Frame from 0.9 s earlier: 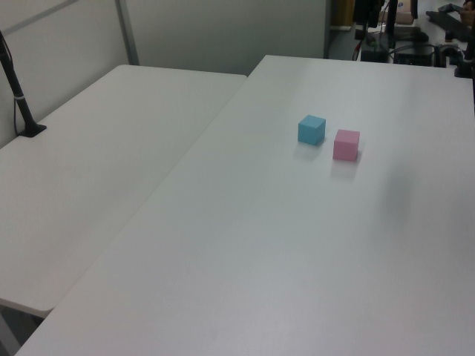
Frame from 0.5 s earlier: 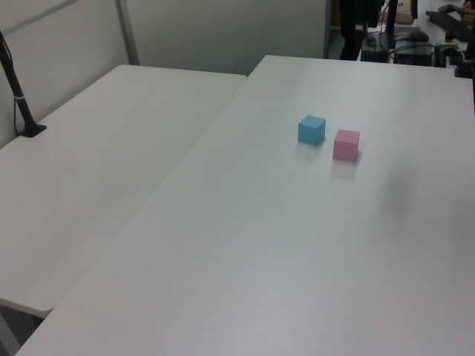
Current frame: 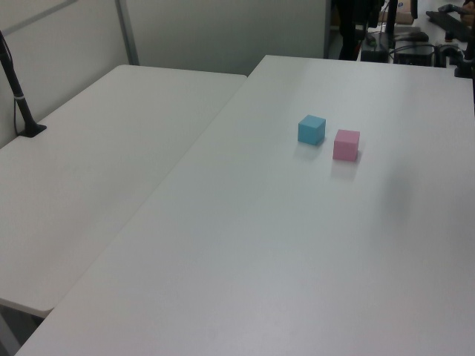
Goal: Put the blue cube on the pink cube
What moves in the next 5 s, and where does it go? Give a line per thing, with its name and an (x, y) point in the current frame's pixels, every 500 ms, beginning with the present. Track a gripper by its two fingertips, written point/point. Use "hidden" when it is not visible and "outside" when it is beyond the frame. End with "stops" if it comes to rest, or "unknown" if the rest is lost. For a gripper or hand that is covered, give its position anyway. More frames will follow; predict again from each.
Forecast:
blue cube: (312, 130) (312, 130) (312, 130) (312, 130) (312, 127) (315, 114) (338, 109) (354, 118) (349, 125) stops
gripper: (372, 28)/(360, 40) (371, 31)/(367, 43) (341, 69)/(332, 83) (320, 104)/(305, 117) (320, 118)/(307, 133) (316, 117)/(306, 126) (344, 97)/(336, 107) (359, 110)/(353, 121) (354, 114)/(348, 127) (355, 109)/(347, 126) (371, 55)/(359, 69)

